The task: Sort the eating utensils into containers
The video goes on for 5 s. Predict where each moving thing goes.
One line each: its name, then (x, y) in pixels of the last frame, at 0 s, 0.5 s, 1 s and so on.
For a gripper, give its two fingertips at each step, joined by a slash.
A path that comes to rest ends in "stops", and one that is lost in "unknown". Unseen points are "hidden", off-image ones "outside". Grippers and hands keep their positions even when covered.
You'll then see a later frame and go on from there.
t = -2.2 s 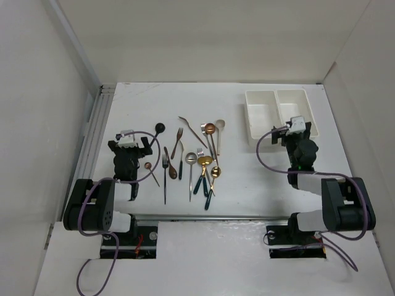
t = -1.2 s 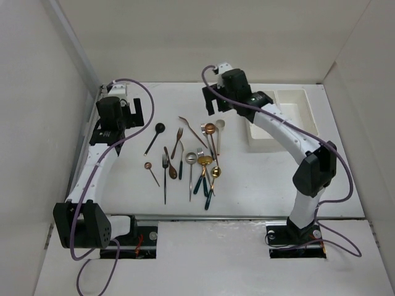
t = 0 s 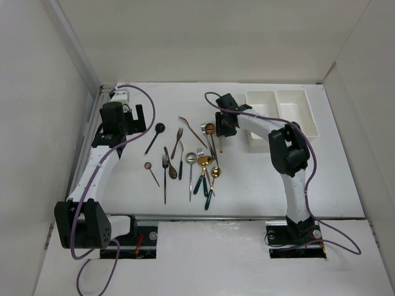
beige spoon: (220, 134) (227, 130) (243, 126) (257, 122) stops
long copper spoon: (213, 142) (213, 142) (213, 142) (213, 142) (213, 142) (213, 142) (213, 142) (216, 136) (226, 117) (239, 97) (263, 100)
robot's left gripper: (118, 124)/(142, 122) (118, 122)/(141, 121) (125, 121)/(147, 123) (126, 121)/(149, 124) (127, 123)/(149, 125) (129, 124)/(151, 127) (129, 126)/(151, 128) (129, 127)/(151, 129) (128, 127)/(151, 129) (133, 127)/(154, 131) (149, 119)/(166, 126)
robot's right gripper: (218, 136)/(225, 136) (220, 126)/(221, 126) (272, 81)/(273, 81) (252, 118)/(263, 117) (201, 112)/(208, 109) (209, 136)/(212, 135) (212, 138)/(214, 137) (213, 138)/(213, 138) (219, 130)/(219, 130) (241, 89)/(241, 89) (267, 100)/(267, 100)

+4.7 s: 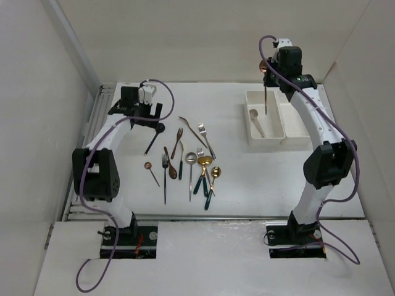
long copper spoon: (264, 84) (262, 115) (262, 120) stops
black spoon: (154, 138) (154, 138) (154, 138) (154, 138) (160, 96) (185, 86) (187, 91) (249, 92) (262, 116) (262, 122) (262, 122)
robot's left gripper: (138, 118)/(158, 124) (151, 125)/(168, 131) (154, 125)/(168, 130) (158, 128)/(165, 130) (162, 81)/(170, 83) (187, 69)/(191, 73) (186, 74)/(192, 79) (147, 87)/(168, 91) (136, 115)/(157, 120) (132, 116)/(155, 121) (132, 127)/(154, 132)
robot's right gripper: (264, 79)/(264, 79) (262, 113)/(262, 113) (257, 112)/(267, 112) (258, 106)/(269, 105) (222, 94)/(235, 87) (182, 92)/(188, 82) (182, 89)/(182, 88) (249, 83)/(251, 83) (261, 112)/(264, 111) (244, 100)/(254, 98) (202, 135)/(207, 133)

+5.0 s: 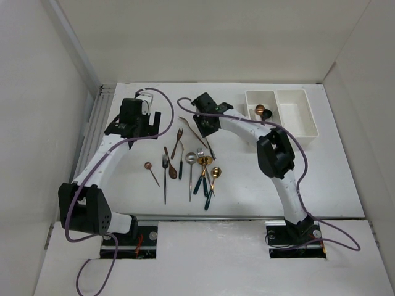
silver fork: (207, 141) (207, 141) (209, 140) (276, 87) (291, 116) (288, 118) stops
small copper spoon: (152, 173) (152, 173) (152, 173) (152, 173) (152, 173) (152, 173) (152, 173) (151, 173) (152, 171) (167, 116) (179, 100)
robot's left gripper: (131, 127)/(154, 131) (131, 124)/(154, 129) (130, 124)/(153, 128) (129, 124)/(152, 128) (130, 133)/(153, 133) (132, 144)/(152, 140) (142, 176)/(153, 171) (146, 174)/(155, 170) (152, 169)/(153, 169) (166, 111)/(167, 111) (183, 96)/(184, 96)
robot's right gripper: (203, 136)/(208, 134) (206, 141)/(210, 140) (208, 137)/(208, 137) (274, 78)/(274, 78) (291, 109)/(291, 109) (286, 103)/(297, 102) (274, 94)/(288, 93) (276, 100)/(290, 99) (278, 94)/(291, 93) (209, 118)/(218, 107) (182, 116)/(188, 107)

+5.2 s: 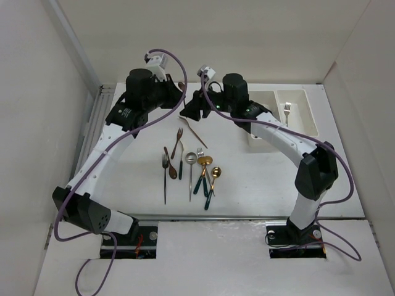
small copper spoon: (183, 96) (183, 101) (215, 93) (261, 104) (260, 125) (260, 125) (260, 125) (260, 125) hidden hidden (260, 125)
black fork: (165, 177) (165, 177) (165, 177) (165, 177) (165, 177) (165, 177) (162, 167) (166, 123) (181, 84) (206, 85) (238, 77)
robot's left gripper: (184, 95)/(185, 95) (184, 98)/(185, 98) (170, 101)/(191, 101) (156, 132)/(174, 132) (155, 158)/(169, 158) (161, 176)/(169, 176) (162, 175)/(163, 175) (166, 102)/(168, 102) (185, 85)/(186, 85) (185, 89)/(187, 89) (174, 99)/(195, 100)
robot's right gripper: (179, 113)/(184, 107) (182, 107)/(182, 107) (214, 99)/(214, 99) (261, 107)/(261, 107) (258, 119)/(269, 118) (266, 103)/(278, 103) (267, 103)/(280, 103) (229, 100)/(245, 89) (180, 105)/(191, 92) (183, 94)/(183, 94) (238, 83)/(238, 83)

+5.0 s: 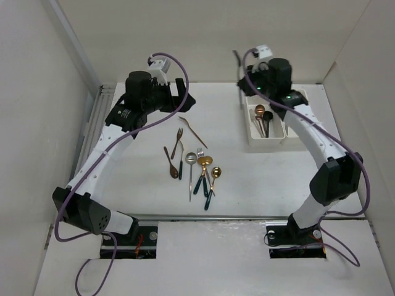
black fork: (239, 76) (295, 100) (291, 117) stops
dark wooden spoon: (171, 164) (171, 164) (171, 164) (171, 164) (171, 164) (171, 164) hidden (175, 139) (184, 118) (191, 100) (206, 92)
robot's left gripper: (174, 99)/(195, 100) (161, 121)/(183, 122) (161, 149)/(173, 149) (163, 135)/(165, 151) (174, 154)/(168, 161) (176, 164)/(171, 169) (175, 164)/(174, 165) (176, 159)/(176, 160) (190, 108)/(190, 109) (191, 91)/(192, 92) (191, 93)/(192, 94)
robot's right gripper: (238, 83)/(238, 83) (293, 104)/(293, 104) (287, 117)/(297, 117) (291, 96)/(306, 95) (287, 105)/(301, 103) (287, 106)/(301, 104) (288, 105)/(302, 103) (284, 104)/(298, 101) (222, 118)/(238, 104) (186, 114)/(201, 99) (183, 100)/(184, 99)

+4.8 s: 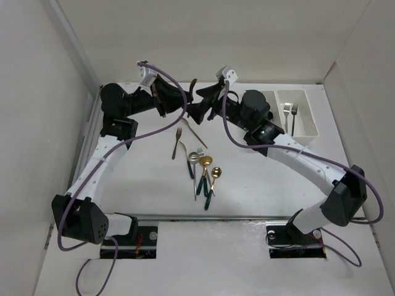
dark wooden spoon: (191, 97) (231, 84) (254, 91) (257, 122) (257, 122) (257, 122) (257, 122) hidden hidden hidden hidden
brown wooden fork: (177, 142) (177, 142) (177, 142) (177, 142) (176, 142) (172, 140) (169, 126) (172, 83) (177, 88) stops
robot's left gripper: (192, 95)/(193, 96) (183, 84)/(195, 102) (146, 95)/(169, 103) (153, 129)/(170, 134) (168, 139)/(178, 143) (178, 141)/(179, 142) (167, 129)/(168, 129) (178, 80)/(179, 81) (179, 87)/(180, 87) stops
robot's right gripper: (182, 105)/(194, 92) (194, 95)/(195, 94) (264, 106)/(264, 106) (259, 119)/(269, 119) (262, 108)/(275, 107) (265, 108)/(277, 108) (242, 107)/(262, 99) (177, 101)/(191, 87) (174, 99)/(186, 88) (186, 102)/(198, 90) (175, 101)/(182, 93)

